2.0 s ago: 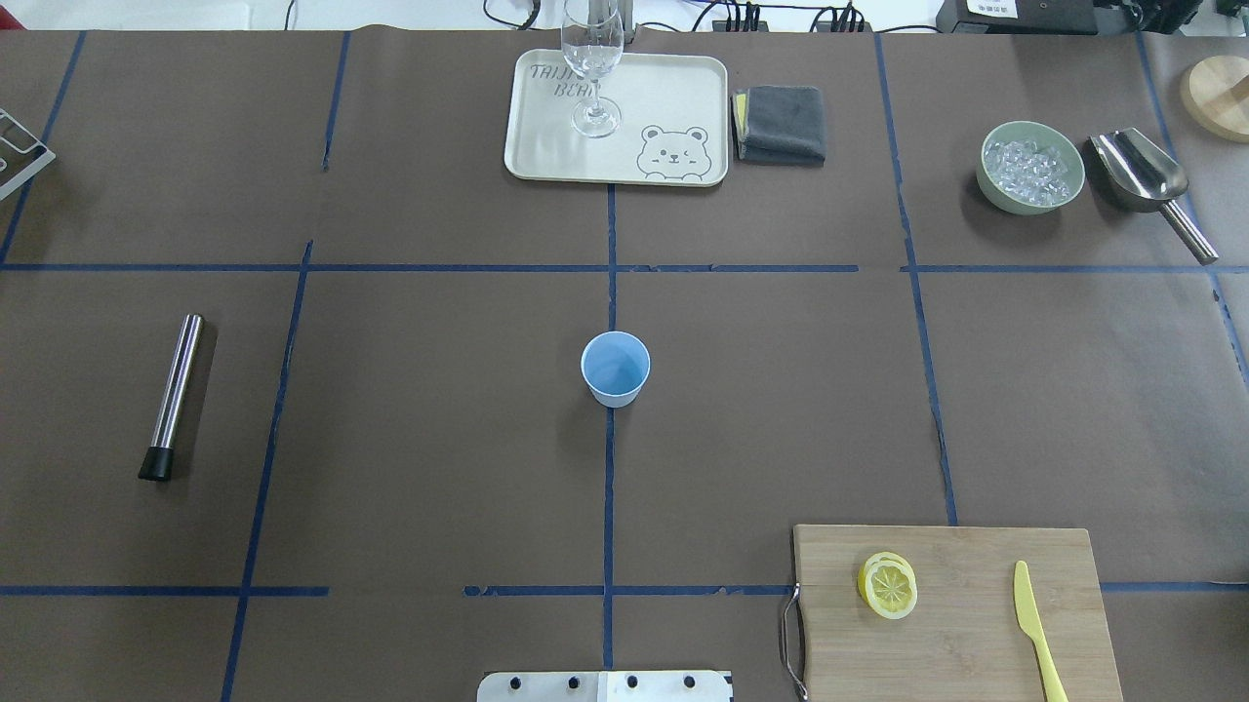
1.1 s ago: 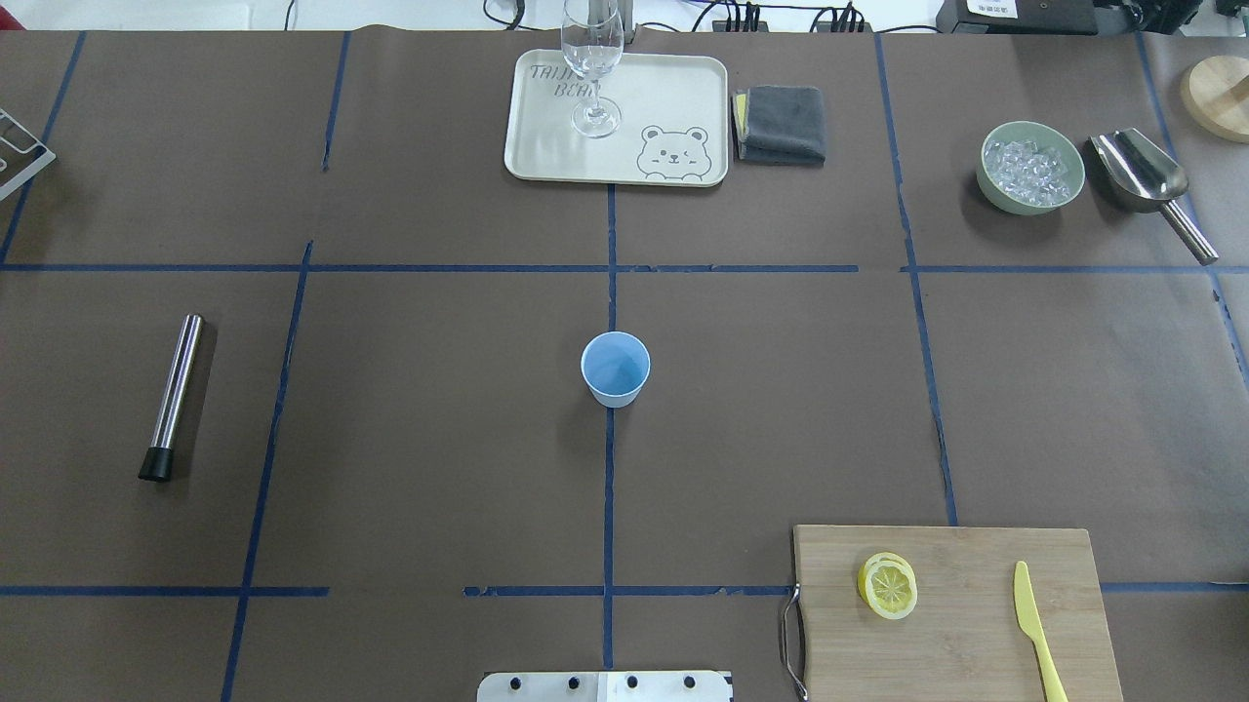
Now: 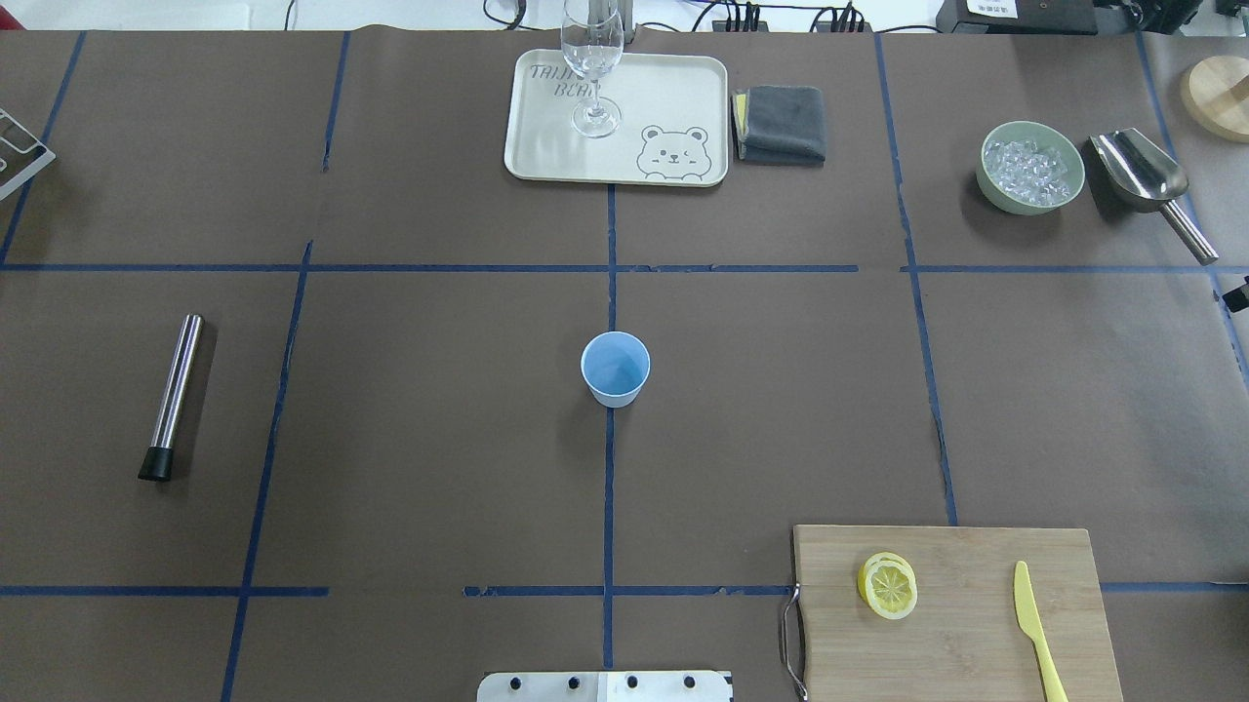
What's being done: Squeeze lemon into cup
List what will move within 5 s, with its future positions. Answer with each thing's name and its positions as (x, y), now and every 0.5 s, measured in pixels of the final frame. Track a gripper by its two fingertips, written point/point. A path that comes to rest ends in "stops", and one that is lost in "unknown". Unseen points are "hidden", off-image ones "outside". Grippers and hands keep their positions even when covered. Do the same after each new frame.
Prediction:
robot's right gripper: (1232, 304)/outside (1123, 310)/(1186, 304) (984, 388)/(1054, 390) (872, 503)/(947, 512) (852, 547)/(929, 557) (851, 565)/(929, 575) (851, 573)/(927, 584) (857, 581)/(930, 590) (862, 587)/(926, 595) (866, 591)/(918, 598) (868, 589)/(915, 595)

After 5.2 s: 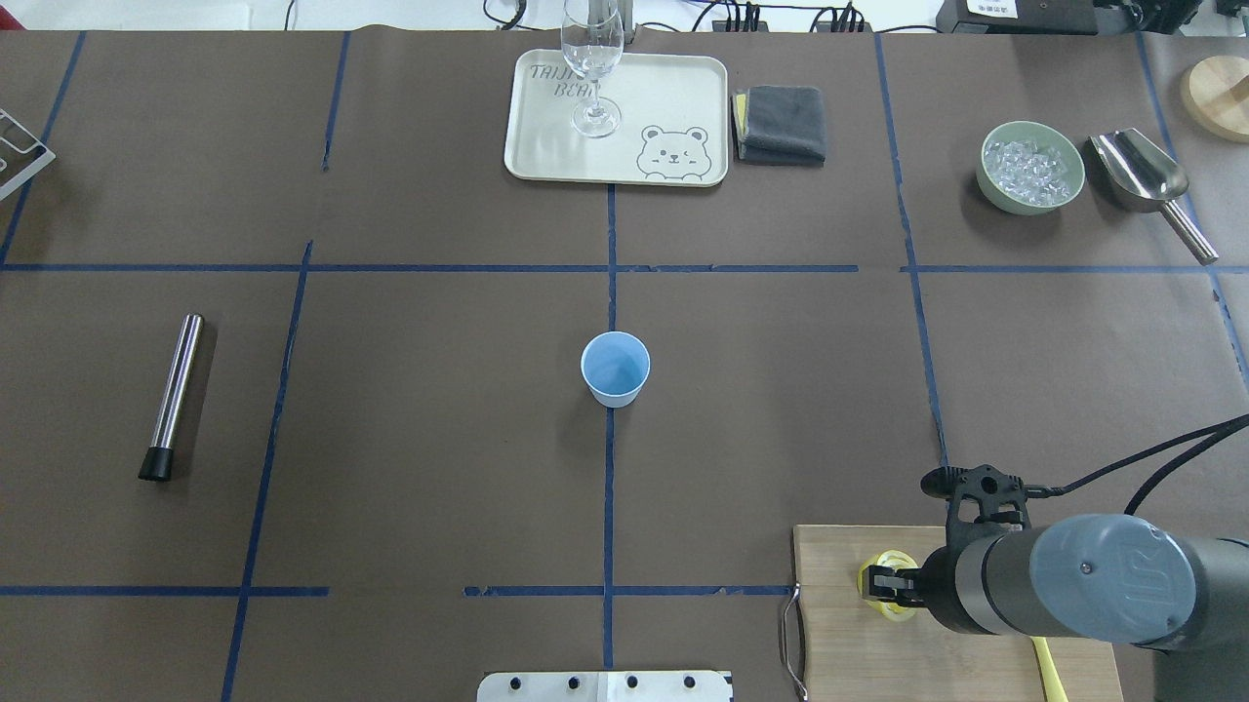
lemon slice: (894, 587) (894, 584) (890, 568) (846, 527) (739, 449) (662, 391) (621, 360) (616, 365) stops
robot's left gripper: outside outside outside outside outside outside outside outside outside (13, 278)/(77, 288) (107, 318)/(172, 326)
robot's right gripper: (873, 589)/(919, 596) (877, 589)/(923, 596) (875, 573)/(921, 580) (826, 531)/(872, 540) (712, 441)/(758, 453) (627, 376)/(673, 391) (597, 349)/(646, 366) (599, 350)/(655, 369) (631, 342)/(694, 364) (797, 300)/(861, 315) (887, 293)/(954, 304)

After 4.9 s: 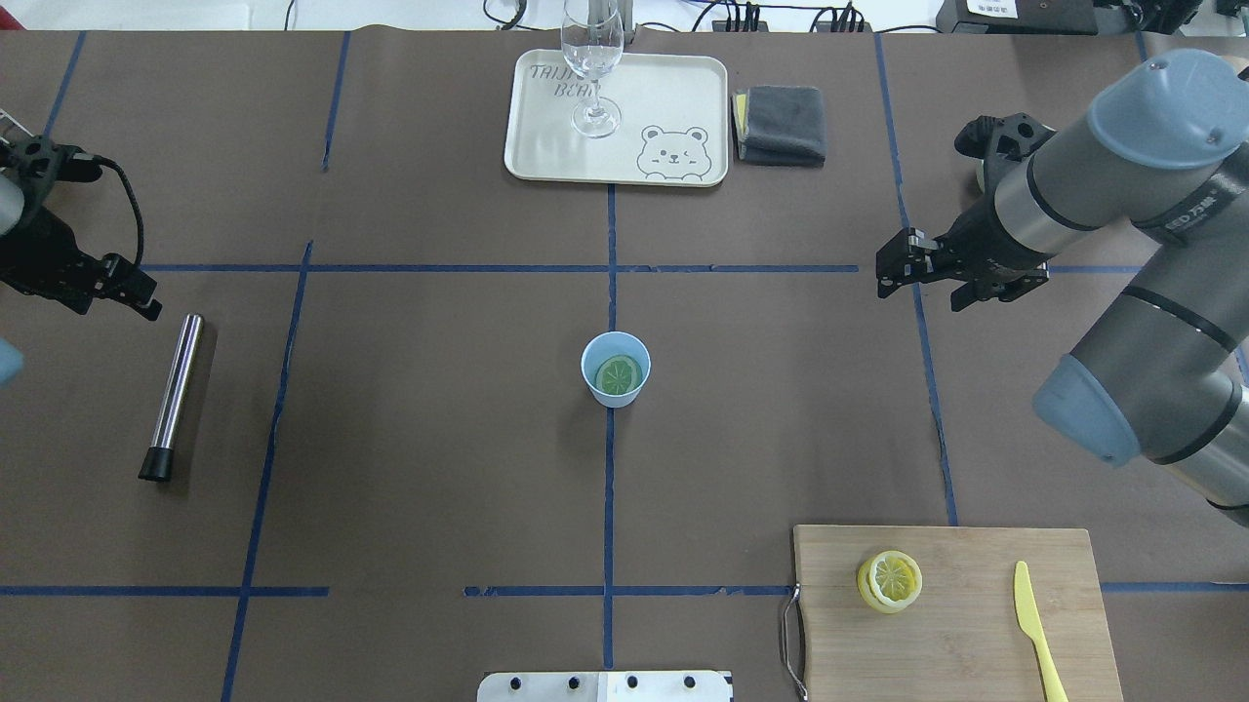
steel muddler with black tip: (174, 398) (174, 398) (171, 398) (200, 373) (268, 322) (420, 284) (566, 236) (610, 267) (607, 290) (609, 318) (611, 330)
robot's left gripper: (94, 310)/(158, 317) (141, 337)/(202, 347) (163, 353)/(211, 362) (187, 353)/(207, 358) (271, 285)/(291, 291) (445, 234)/(465, 247) (583, 184)/(601, 202) (605, 223)/(626, 239) (602, 250)/(624, 265) (608, 282)/(629, 296) (612, 307)/(632, 321)
robot's right gripper: (882, 292)/(949, 304) (891, 294)/(958, 305) (891, 296)/(958, 307) (890, 296)/(958, 307) (890, 293)/(965, 306) (911, 290)/(988, 303) (936, 287)/(1013, 298) stops

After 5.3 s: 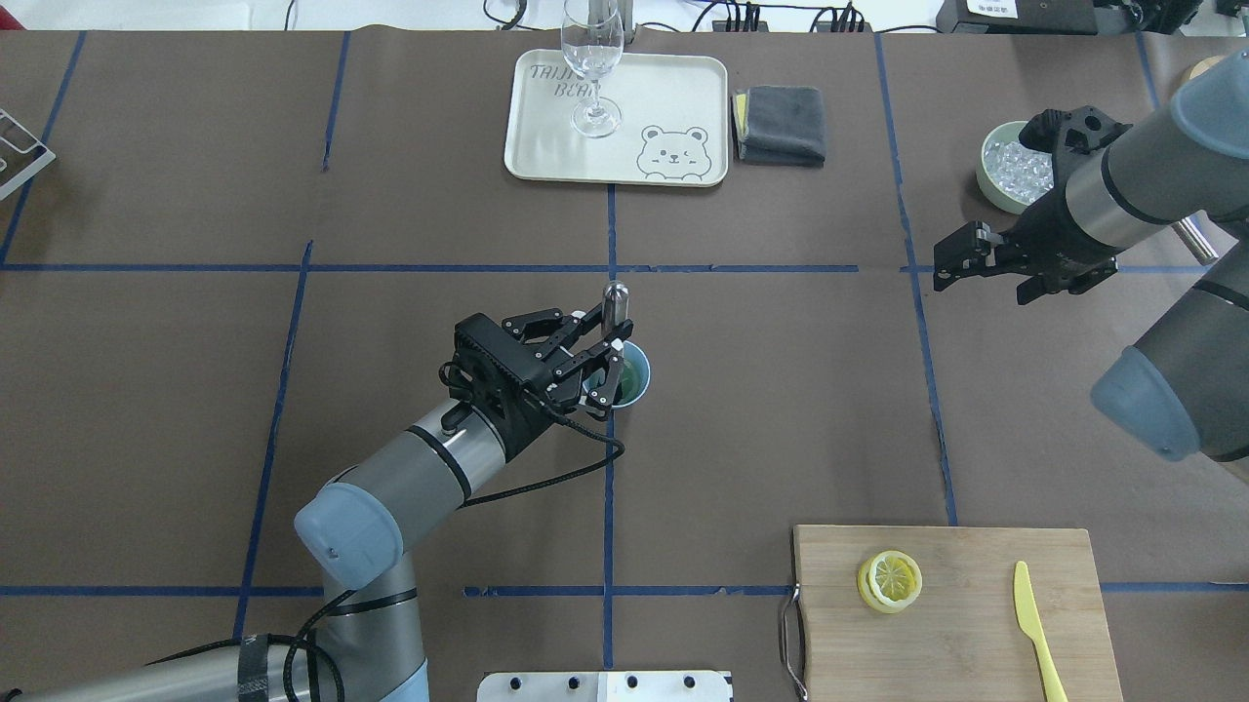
steel muddler with black tip: (613, 337) (622, 296) (610, 228) (535, 199) (426, 214) (279, 271) (167, 336) (121, 368) (126, 372) (133, 376) (140, 380)
robot's left gripper: (614, 309)/(633, 324) (626, 286)/(647, 302) (608, 178)/(632, 197) (548, 158)/(571, 173) (432, 164)/(451, 174) (279, 227)/(299, 234) (147, 290)/(170, 292) (122, 330)/(144, 331) (134, 327)/(156, 328) (147, 334)/(168, 336) (151, 339)/(172, 341)
robot's right gripper: (938, 285)/(1015, 297) (936, 283)/(1013, 294) (936, 281)/(1013, 293) (940, 281)/(1017, 293) (940, 281)/(1018, 293) (941, 282)/(1018, 294) (948, 280)/(1026, 293) (1054, 252)/(1132, 267) (1169, 252)/(1247, 267) (1192, 263)/outside (1197, 265)/outside

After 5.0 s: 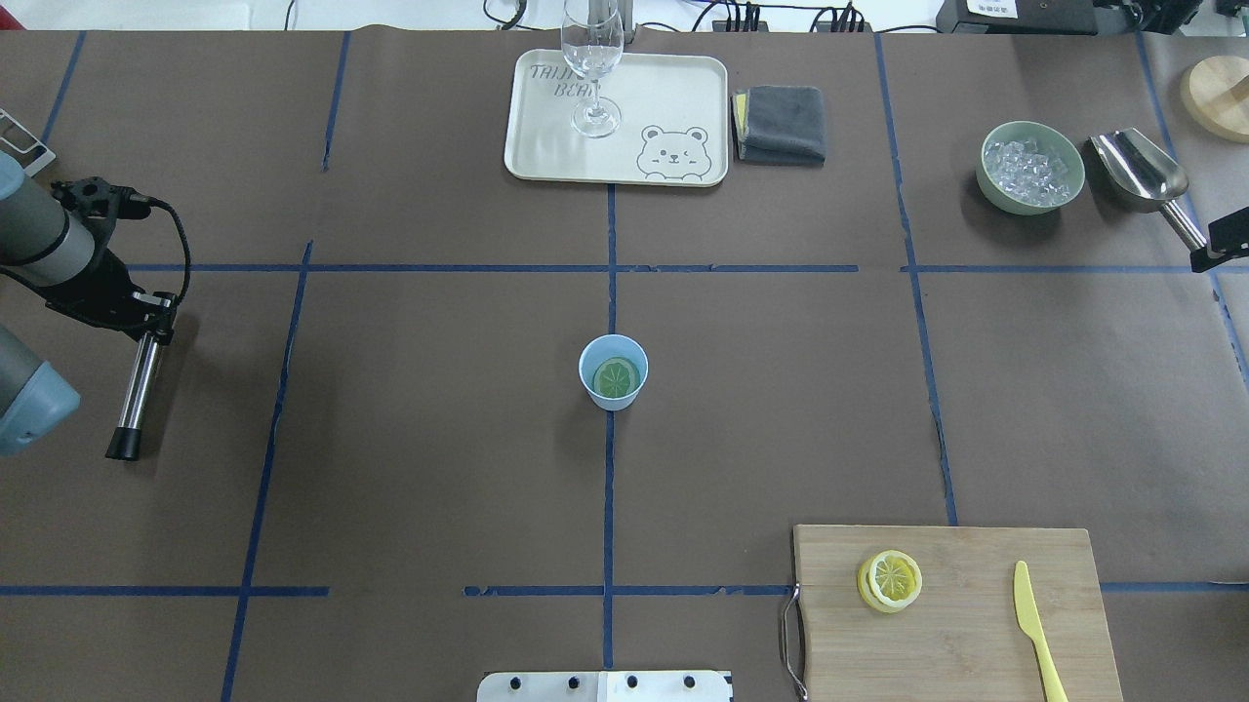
robot's left gripper: (150, 339)/(172, 341) (137, 339)/(179, 343) (106, 303)/(176, 313) outside/(37, 260) outside outside outside outside outside outside outside
robot's right gripper: (1197, 265)/outside (1199, 265)/outside (1214, 261)/outside outside outside outside outside outside outside outside outside

